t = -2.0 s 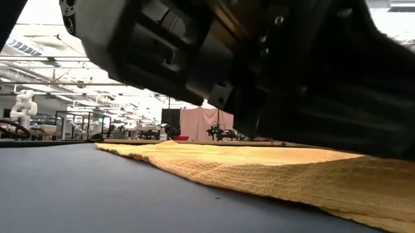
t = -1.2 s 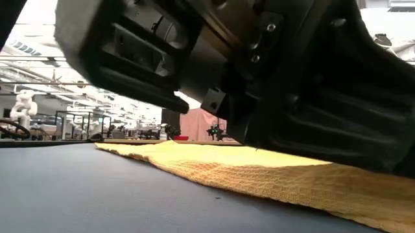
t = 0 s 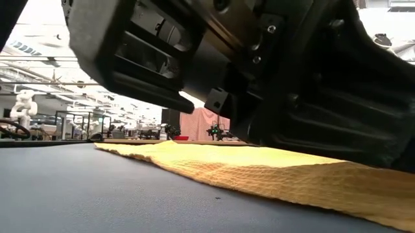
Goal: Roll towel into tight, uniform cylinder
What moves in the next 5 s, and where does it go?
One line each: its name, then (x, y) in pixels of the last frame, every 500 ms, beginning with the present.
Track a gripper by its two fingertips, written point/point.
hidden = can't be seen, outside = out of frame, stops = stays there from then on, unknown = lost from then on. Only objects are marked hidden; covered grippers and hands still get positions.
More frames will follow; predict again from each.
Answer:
robot's left gripper: outside outside outside outside outside outside outside outside outside (365, 162)/(371, 162) outside

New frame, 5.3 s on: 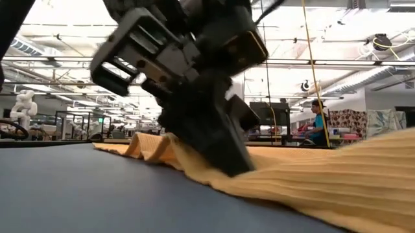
yellow waffle-weave towel: (301, 173) (300, 145) (298, 164) (298, 169) (300, 172) stops
robot's left gripper: (239, 184)/(238, 184) (262, 105)/(261, 105) (263, 111)/(261, 108) (207, 112)/(200, 127) (183, 173)/(180, 184) (189, 167)/(185, 177) (189, 167)/(185, 177) (190, 136)/(186, 143) (165, 97)/(162, 101) (124, 142)/(125, 146) (126, 139)/(129, 143)
robot's right gripper: outside outside outside outside outside outside outside outside (289, 68)/(289, 68) (194, 141)/(194, 141) (204, 182)/(204, 182)

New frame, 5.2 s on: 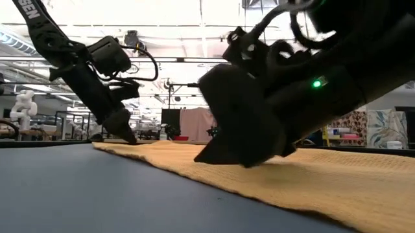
robot's left gripper: (132, 138)/(135, 141) (146, 119)/(150, 120) (162, 110)/(164, 111) (164, 139)/(165, 140) (163, 136)/(163, 136) (167, 105)/(167, 105) (171, 112)/(171, 112) (162, 114)/(162, 114) (161, 111)/(161, 110) (173, 97)/(173, 97) (173, 85)/(173, 85)
robot's right gripper: (199, 163)/(199, 163) (219, 78)/(219, 78) (211, 139)/(211, 139) (221, 149)/(221, 149) (272, 103)/(272, 103) (336, 65)/(336, 65) (319, 88)/(319, 88) (252, 106)/(252, 106) (239, 103)/(239, 103) (293, 114)/(293, 114) (410, 120)/(409, 124)

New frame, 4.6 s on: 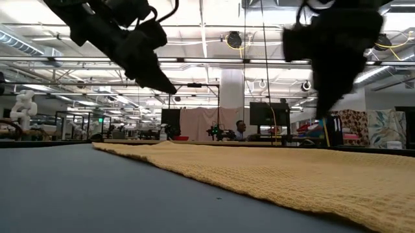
yellow waffle-weave towel: (301, 175) (301, 175) (301, 175) (301, 175) (301, 175) (301, 175) (301, 175) (300, 171) (299, 166) (298, 161) (298, 159)
robot's left gripper: (175, 93)/(175, 93) (172, 82)/(172, 82) (177, 58)/(177, 58) (178, 80)/(178, 80) (179, 81)/(179, 80) (179, 81)/(179, 80) (178, 81)/(178, 81) (188, 77)/(187, 77) (207, 91)/(207, 92) (178, 93)/(179, 96) (158, 119)/(156, 122)
robot's right gripper: (320, 120)/(320, 120) outside outside outside outside outside outside outside outside outside outside

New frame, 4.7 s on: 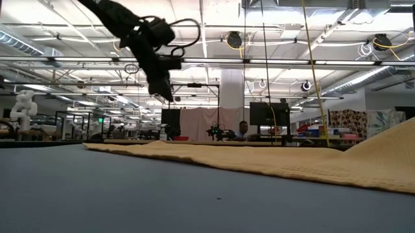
yellow waffle-weave towel: (298, 160) (298, 159) (298, 159) (298, 158) (289, 157) (284, 156) (284, 156) (284, 156) (284, 156) (284, 156) (282, 151)
robot's left gripper: (172, 96)/(172, 99) (157, 128)/(152, 133) (167, 133)/(160, 139) (166, 144)/(161, 147) (142, 151)/(142, 151) (140, 140)/(138, 141) (125, 137)/(121, 139) (127, 125)/(121, 126) (134, 138)/(125, 139) (127, 144)/(121, 145) (128, 137)/(128, 137)
robot's right gripper: outside outside outside outside outside outside outside outside outside outside (408, 90)/(408, 90)

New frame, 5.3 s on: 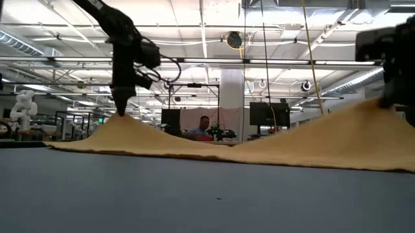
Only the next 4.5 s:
yellow waffle-weave towel: (259, 148) (239, 132) (220, 128) (213, 139) (217, 144) (216, 142) (212, 140) (210, 144) (208, 148) (207, 145)
robot's left gripper: (122, 115)/(122, 115) (110, 78)/(110, 78) outside (71, 51)/(71, 51) (62, 92)/(62, 92) (55, 88)/(55, 88) (40, 85)/(40, 85) outside outside outside
robot's right gripper: (384, 104)/(384, 103) (394, 77)/(394, 77) outside (366, 46)/(365, 46) (383, 89)/(383, 89) (387, 92)/(387, 92) (404, 97)/(404, 97) outside outside outside

